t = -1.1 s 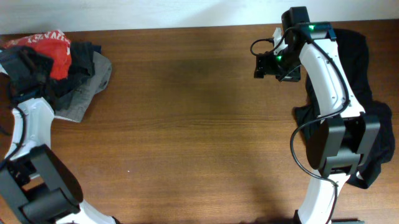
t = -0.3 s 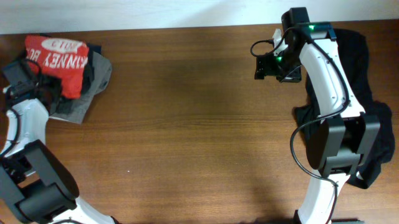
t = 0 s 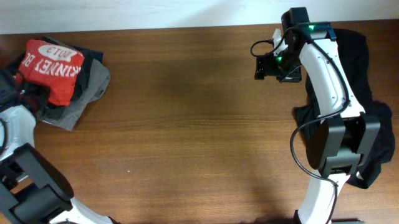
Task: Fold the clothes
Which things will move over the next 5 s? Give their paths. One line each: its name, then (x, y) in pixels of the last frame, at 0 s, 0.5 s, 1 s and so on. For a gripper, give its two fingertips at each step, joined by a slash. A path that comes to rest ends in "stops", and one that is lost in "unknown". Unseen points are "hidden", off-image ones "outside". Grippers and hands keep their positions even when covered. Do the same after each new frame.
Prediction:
robot's left gripper: (42, 103)/(46, 89) (29, 74)/(47, 55) (18, 62)/(50, 53) (48, 50)/(80, 50) (54, 69)/(82, 65) (38, 68)/(70, 61) outside/(42, 40) (17, 72)/(59, 64) (36, 98)/(74, 90) stops
robot's right gripper: (256, 77)/(280, 79) (256, 77)/(280, 79) (256, 78)/(280, 80) (256, 79)/(279, 81) (255, 79)/(280, 82) (269, 45)/(302, 44) (302, 13)/(347, 10) (302, 14)/(346, 11) (348, 36)/outside (307, 109)/(346, 113) (295, 132)/(330, 135)

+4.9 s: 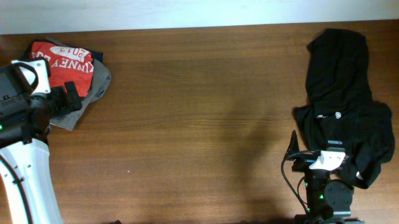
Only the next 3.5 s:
robot's left gripper: (37, 99)/(74, 91) (37, 99)/(74, 91) (37, 99)/(74, 91) (48, 82)/(86, 78) (99, 121)/(134, 125) (103, 139)/(137, 142) stops

